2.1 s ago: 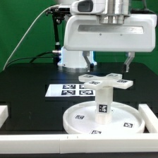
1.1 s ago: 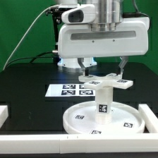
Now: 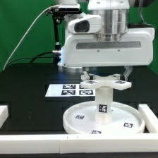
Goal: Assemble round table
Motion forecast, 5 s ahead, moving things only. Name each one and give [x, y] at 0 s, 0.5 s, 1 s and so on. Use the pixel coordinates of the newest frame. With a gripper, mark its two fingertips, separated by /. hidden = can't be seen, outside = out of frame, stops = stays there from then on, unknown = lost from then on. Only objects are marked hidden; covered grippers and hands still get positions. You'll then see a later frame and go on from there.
gripper: [93, 84]/[120, 83] [94, 84]/[116, 84] [96, 85]/[115, 85] [98, 84]/[113, 87] [101, 84]/[110, 88] [102, 83]/[108, 89] [98, 72]/[113, 76] [96, 73]/[122, 73] [94, 75]/[122, 73] [88, 76]/[116, 73] [90, 78]/[118, 76]

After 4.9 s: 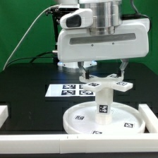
gripper: [89, 78]/[117, 76] [91, 80]/[119, 78] [91, 80]/[119, 79] [91, 80]/[119, 79] [93, 75]/[120, 72] [94, 77]/[116, 73] [95, 81]/[116, 77] [92, 83]/[114, 79] [93, 83]/[116, 80] [96, 84]/[112, 82] [96, 84]/[114, 83]

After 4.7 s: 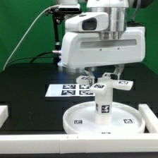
gripper: [96, 84]/[112, 82] [95, 83]/[114, 84] [97, 82]/[112, 85] [100, 82]/[107, 86] [100, 80]/[109, 86] [102, 69]/[115, 72] [99, 71]/[127, 71] [93, 73]/[122, 71] [90, 75]/[118, 73] [89, 80]/[116, 78] [91, 83]/[118, 81]

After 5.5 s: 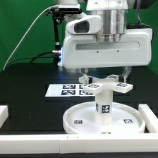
gripper: [92, 85]/[119, 84] [95, 85]/[114, 85] [97, 84]/[113, 87] [102, 83]/[108, 88] [102, 79]/[108, 86] [99, 70]/[117, 74] [98, 73]/[125, 73] [94, 76]/[120, 74] [91, 78]/[119, 76] [93, 80]/[121, 79] [94, 84]/[121, 83]

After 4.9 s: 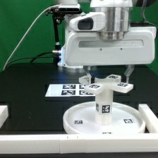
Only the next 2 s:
gripper: [94, 83]/[121, 82] [94, 85]/[121, 84] [95, 85]/[114, 85] [96, 84]/[114, 87] [100, 83]/[110, 88]

